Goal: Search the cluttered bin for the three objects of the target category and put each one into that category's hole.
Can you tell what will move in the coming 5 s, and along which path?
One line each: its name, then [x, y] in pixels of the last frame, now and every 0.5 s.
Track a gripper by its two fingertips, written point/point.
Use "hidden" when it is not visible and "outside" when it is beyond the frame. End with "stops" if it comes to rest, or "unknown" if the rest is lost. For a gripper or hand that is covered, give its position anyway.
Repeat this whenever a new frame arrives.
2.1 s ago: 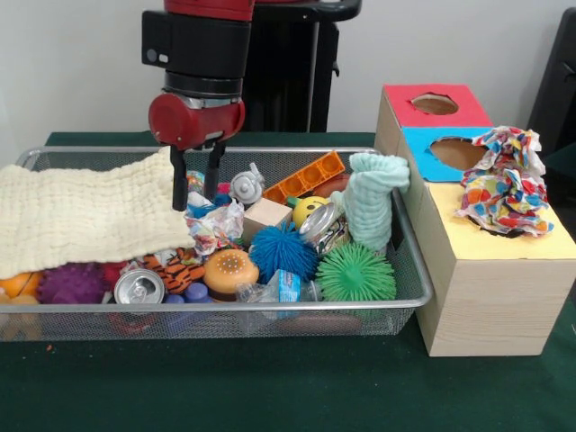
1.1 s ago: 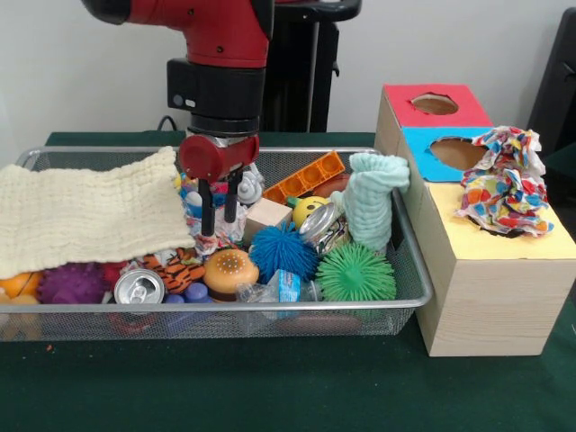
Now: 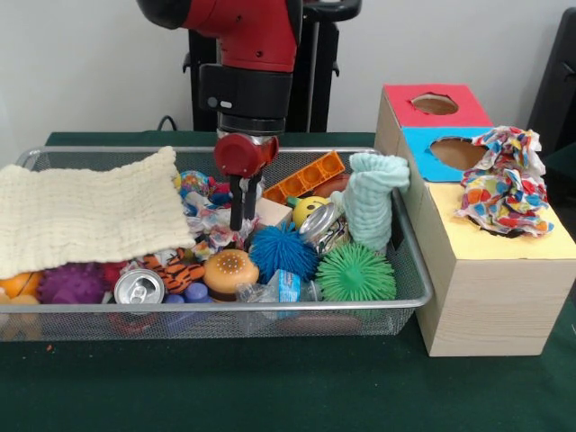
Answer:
crumpled polka-dot paper: [220, 227] [212, 227] [207, 229] [206, 229] [203, 229] [195, 229] [193, 230] [192, 233] [189, 237] [196, 237] [202, 236]
gripper: [250, 221]/[242, 230] [236, 219]/[228, 227] [221, 218]/[213, 225] [221, 221]/[215, 225] [205, 227]/[199, 232] [187, 233]/[178, 238] [186, 238]/[175, 243] [185, 243]/[172, 249] [180, 251]/[163, 257] [186, 252]/[167, 259] [197, 252]/[177, 260]

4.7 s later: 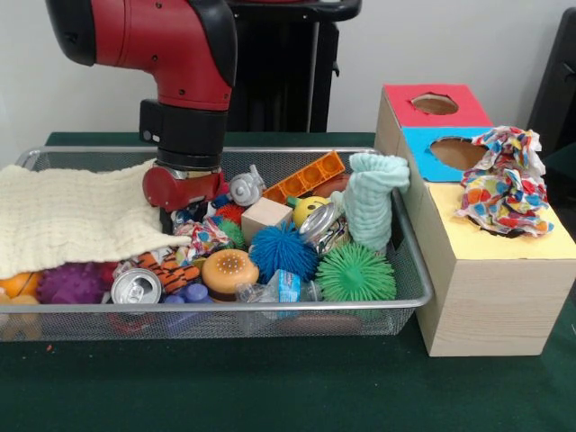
crumpled polka-dot paper: [198, 237] [204, 235] [209, 234] [221, 232] [228, 230] [231, 229] [243, 223] [271, 211] [291, 200] [293, 198] [306, 187]
blue spiky rubber ball: [187, 223] [190, 222] [192, 222] [198, 220] [199, 219] [199, 218] [204, 216] [223, 213] [241, 210] [244, 209] [258, 201]
mint green cloth: [372, 198] [372, 198] [372, 198] [372, 198] [372, 198] [372, 198] [373, 199] [377, 204] stops
silver toy robot: [247, 186] [247, 186] [248, 186] [253, 185] [256, 185] [256, 185] [260, 185] [273, 183] hidden hidden hidden
long orange toy brick: [303, 178] [303, 178] [304, 178] [305, 177] [307, 176] [307, 176] [307, 176] [308, 175] [314, 173] stops
wooden cube: [266, 220] [266, 220] [267, 220] [272, 218] [275, 217] [276, 217] [280, 215] [296, 211] [304, 211] stops
gripper: [191, 252]/[173, 260] [200, 251]/[181, 259] [205, 249]/[184, 257] [220, 245]/[200, 254] [226, 244]/[207, 253] [229, 245]/[228, 245] [241, 240]/[241, 240] [274, 224]/[273, 225] [287, 215]/[286, 216] [289, 214]/[288, 214] [296, 204]/[295, 205]

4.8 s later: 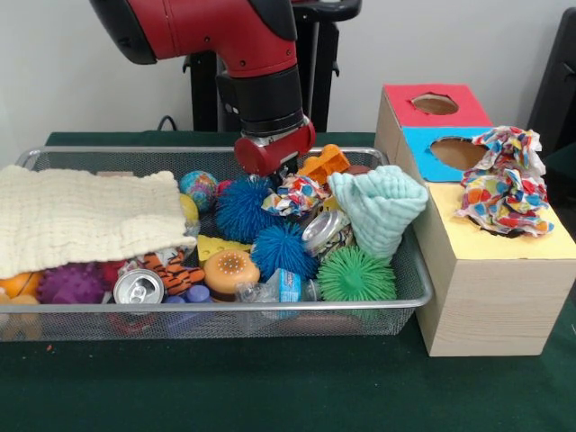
crumpled polka-dot paper: [296, 196] [321, 174] [344, 158] [352, 165] [354, 167] [358, 166] [364, 153] [370, 124] [382, 99] [418, 84] [448, 45]
blue spiky rubber ball: [247, 208] [275, 190] [296, 180] [251, 212] [228, 217] stops
gripper: [292, 211]/[292, 211] [308, 189]/[307, 189] [337, 166]/[336, 166] [351, 156]/[335, 172] [348, 161]/[346, 163] [352, 160]/[352, 160] [359, 154]/[359, 154] [360, 116]/[360, 116] [369, 87]/[369, 87] [404, 70]/[404, 70] [436, 31]/[436, 31]

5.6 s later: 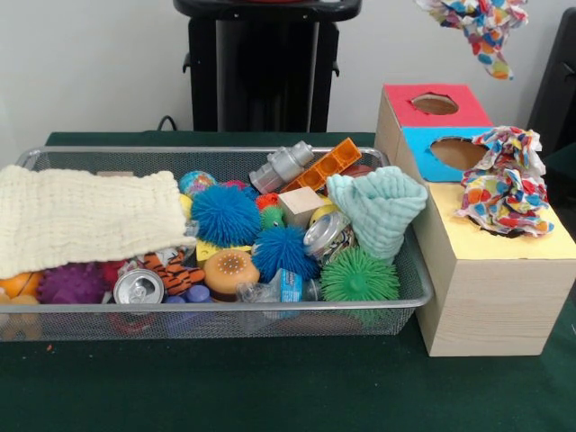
crumpled polka-dot paper: [481, 17] [529, 14] [538, 14] [539, 17] [546, 19] [549, 27] [544, 70] [531, 95] [520, 104] [518, 117] [522, 122]
crumpled polka-dot paper: [506, 185] [506, 185] [506, 185] [506, 185] [506, 185] [506, 185] [506, 185] [506, 185] [506, 185] [508, 184] [516, 174]
gripper: [462, 1]/[462, 1] outside outside [523, 1]/[523, 1] outside [541, 6]/[541, 6] [534, 51]/[534, 51] [520, 77]/[520, 77] [510, 87]/[510, 87] [507, 101]/[507, 101] [510, 109]/[510, 109]

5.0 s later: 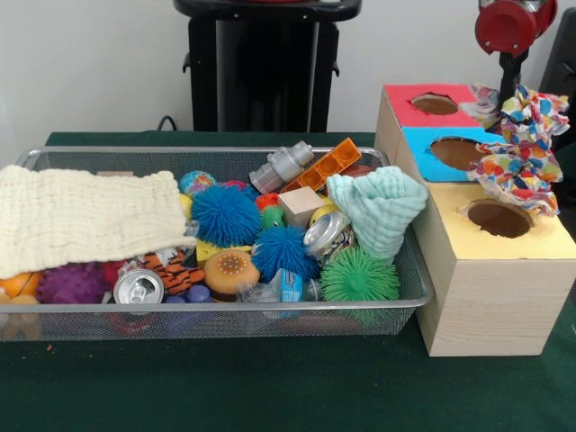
crumpled polka-dot paper: [522, 122] [525, 129] [527, 131] [530, 134] [535, 137] [538, 144] [540, 160] [517, 189] [500, 206] [495, 212] [492, 214]
crumpled polka-dot paper: [516, 174] [519, 172] [519, 174] [520, 177] [520, 182] [519, 185] [519, 187] [526, 184] [523, 181] [521, 180] [518, 178]
gripper: [510, 109]/[510, 109] [513, 116]/[513, 116] [513, 120]/[513, 120] [518, 121]/[518, 121] [524, 125]/[524, 125] [531, 132]/[531, 132] [534, 146]/[534, 146] [508, 175]/[508, 175] [486, 194]/[486, 194] [483, 197]/[483, 197] [476, 202]/[476, 202]

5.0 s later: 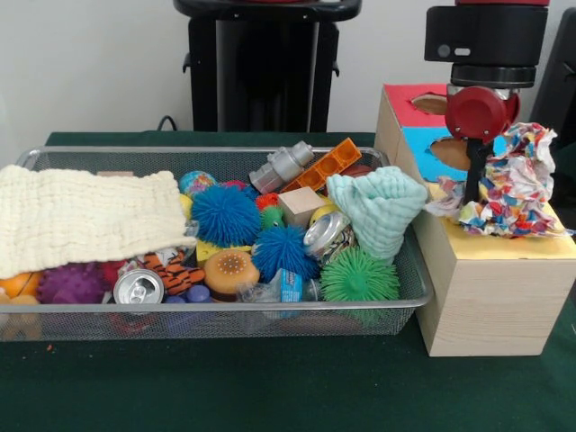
crumpled polka-dot paper: [492, 214] [500, 175] [508, 116] [508, 103] [511, 103] [543, 100] [558, 103] [553, 113] [538, 138] [520, 155] [516, 158]
crumpled polka-dot paper: [518, 178] [528, 183] stops
gripper: [476, 202]/[476, 202] [482, 176]/[482, 176] [489, 112]/[489, 112] [489, 95]/[489, 95] [490, 94]/[490, 94] [523, 90]/[523, 90] [550, 89]/[550, 89] [537, 102]/[537, 102] [522, 128]/[522, 128] [500, 144]/[500, 144] [498, 144]/[498, 144]

